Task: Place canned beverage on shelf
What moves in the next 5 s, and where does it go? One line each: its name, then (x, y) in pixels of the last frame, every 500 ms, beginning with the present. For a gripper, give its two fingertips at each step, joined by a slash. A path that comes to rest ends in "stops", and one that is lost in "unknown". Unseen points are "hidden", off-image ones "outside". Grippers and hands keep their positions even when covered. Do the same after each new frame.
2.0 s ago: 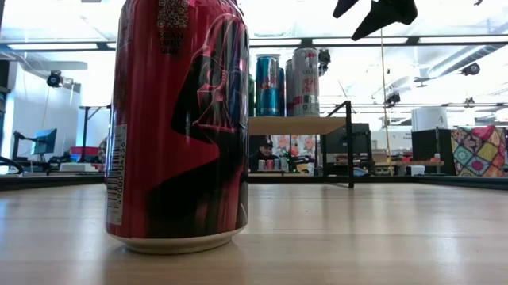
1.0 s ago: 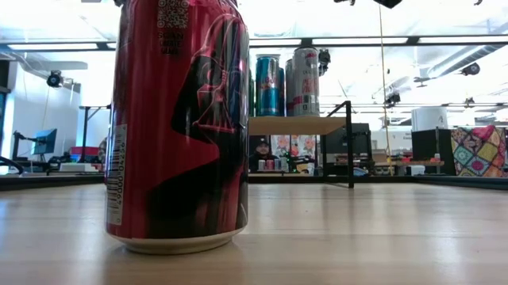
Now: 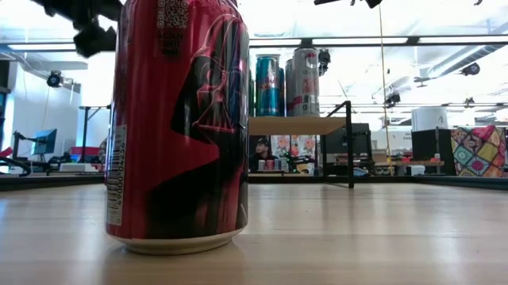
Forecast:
robot's left gripper: (148, 45)/(153, 25) (133, 101)/(146, 86) (127, 127)/(144, 115) (141, 119)/(155, 101) (160, 112)/(166, 95) (174, 128)/(181, 115) (192, 143)/(201, 135) (192, 133)/(202, 124) (174, 85)/(183, 73) (180, 67)/(194, 57) (192, 81)/(209, 76)
robot's right gripper: outside/(316, 4) outside/(316, 3) outside/(315, 2) outside/(314, 4) outside/(318, 11) outside/(318, 11) outside/(318, 11) outside/(324, 17) outside/(325, 17) outside/(326, 13) outside/(333, 12)

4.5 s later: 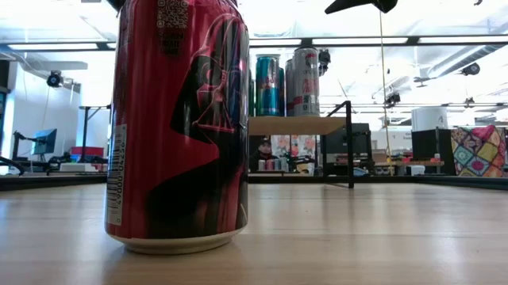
robot's left gripper: (180, 67)/(194, 57) (192, 81)/(209, 76) (199, 98)/(218, 94) (197, 93)/(221, 88) (189, 45)/(205, 39) (129, 27)/outside outside outside outside outside outside
robot's right gripper: outside/(326, 13) outside/(333, 12) outside/(345, 11) outside/(350, 11) outside/(356, 15) outside/(346, 7) outside/(343, 15) outside/(347, 27) (335, 1)/(348, 29) outside/(349, 29) outside/(352, 21)

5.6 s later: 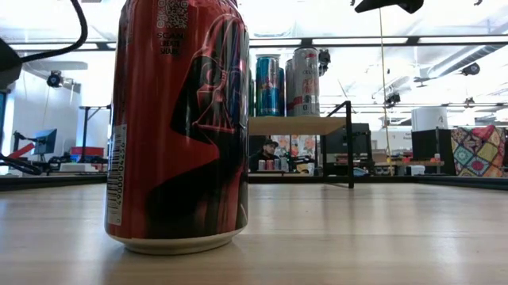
red soda can: hidden hidden (16, 49) (127, 3) (178, 2) (229, 2) (233, 1) (222, 0) hidden hidden hidden
robot's left gripper: outside outside (11, 46)/outside (124, 7)/outside outside outside outside outside outside outside outside
robot's right gripper: outside/(357, 11) outside/(354, 11) outside outside outside/(276, 1) outside/(258, 13) outside/(245, 14) outside outside stops

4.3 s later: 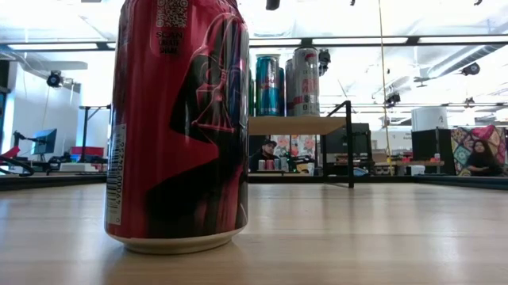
robot's left gripper: outside outside outside outside outside outside (188, 34)/(199, 20) (189, 59)/(200, 47) (196, 72)/(206, 61) (198, 76)/(208, 67) (202, 81)/(212, 73)

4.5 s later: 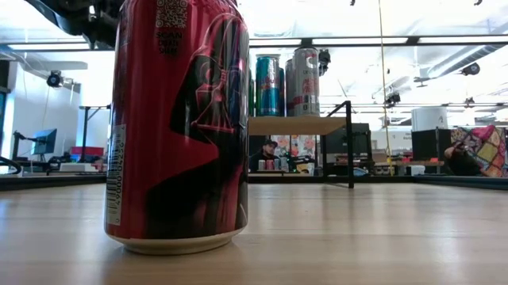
robot's left gripper: (198, 76)/(208, 67) (202, 81)/(212, 73) (203, 81)/(214, 72) (202, 79)/(217, 68) (200, 75)/(213, 63) (188, 62)/(202, 51) (168, 46)/(180, 34) (164, 51)/(173, 30) (151, 43)/(148, 2) (159, 16)/outside (185, 6)/outside
robot's right gripper: outside outside outside outside outside outside outside outside outside/(326, 24) (324, 22)/(334, 63) (338, 55)/(353, 103)

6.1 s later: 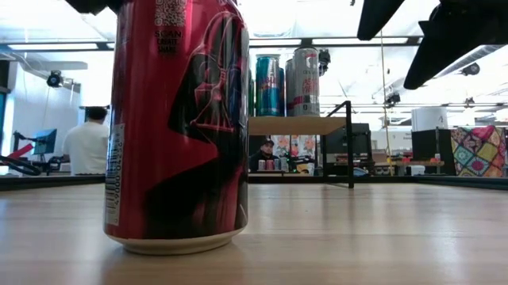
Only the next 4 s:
red Darth Vader soda can: (177, 117) (188, 118) (196, 111) (199, 92) (198, 83) (197, 85) (196, 87) stops
robot's left gripper: (216, 28)/outside (243, 69)/outside (238, 82)/(228, 33) (220, 56)/(225, 30) (204, 70)/(216, 58) (201, 75)/(214, 65) (198, 78)/(212, 69) (196, 76)/(213, 66) (198, 49)/(216, 42)
robot's right gripper: (369, 40)/(409, 85) (367, 38)/(409, 84) (368, 42)/(409, 83) (379, 31)/(408, 60) (361, 53)/(383, 84) (350, 61)/(375, 89) (350, 65)/(375, 92) (347, 68)/(372, 93) (345, 72)/(371, 95)

